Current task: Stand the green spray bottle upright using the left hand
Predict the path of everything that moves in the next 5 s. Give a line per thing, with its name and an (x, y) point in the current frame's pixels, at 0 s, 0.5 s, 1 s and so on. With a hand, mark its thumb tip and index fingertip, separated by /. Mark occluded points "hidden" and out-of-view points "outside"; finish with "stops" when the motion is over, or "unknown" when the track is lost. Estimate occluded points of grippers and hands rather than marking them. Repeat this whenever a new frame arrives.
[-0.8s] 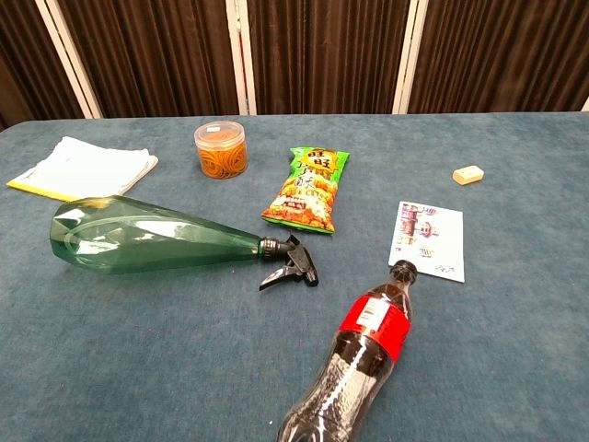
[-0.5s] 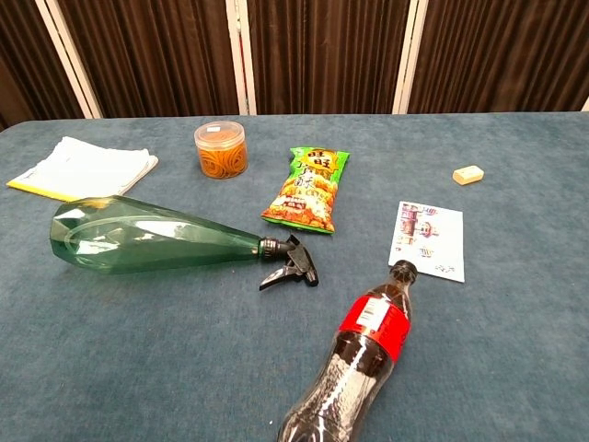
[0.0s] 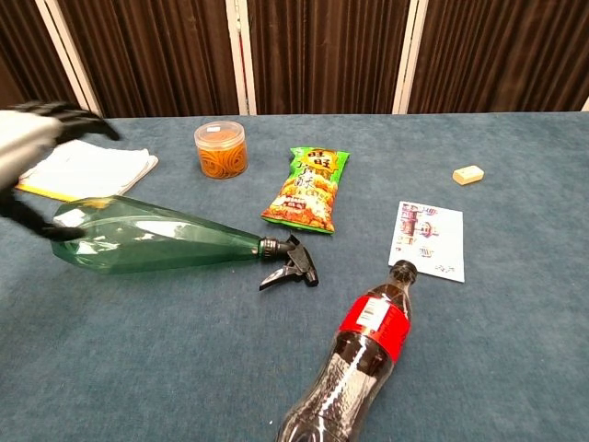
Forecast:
green spray bottle: (170, 241) (170, 241) (169, 240) (167, 220) (191, 188) (189, 155) (147, 158) (115, 185) (106, 186) (99, 187) (95, 186)
left robot hand: (83, 234)/(120, 138) (222, 253)/(262, 176) (209, 268)/(236, 213) (200, 252)/(219, 209) (221, 202)/(224, 153) (214, 142)/(196, 93) (162, 132)/(129, 89) (123, 170)/(92, 130) (123, 184)/(112, 135) (105, 199)/(81, 129) outside

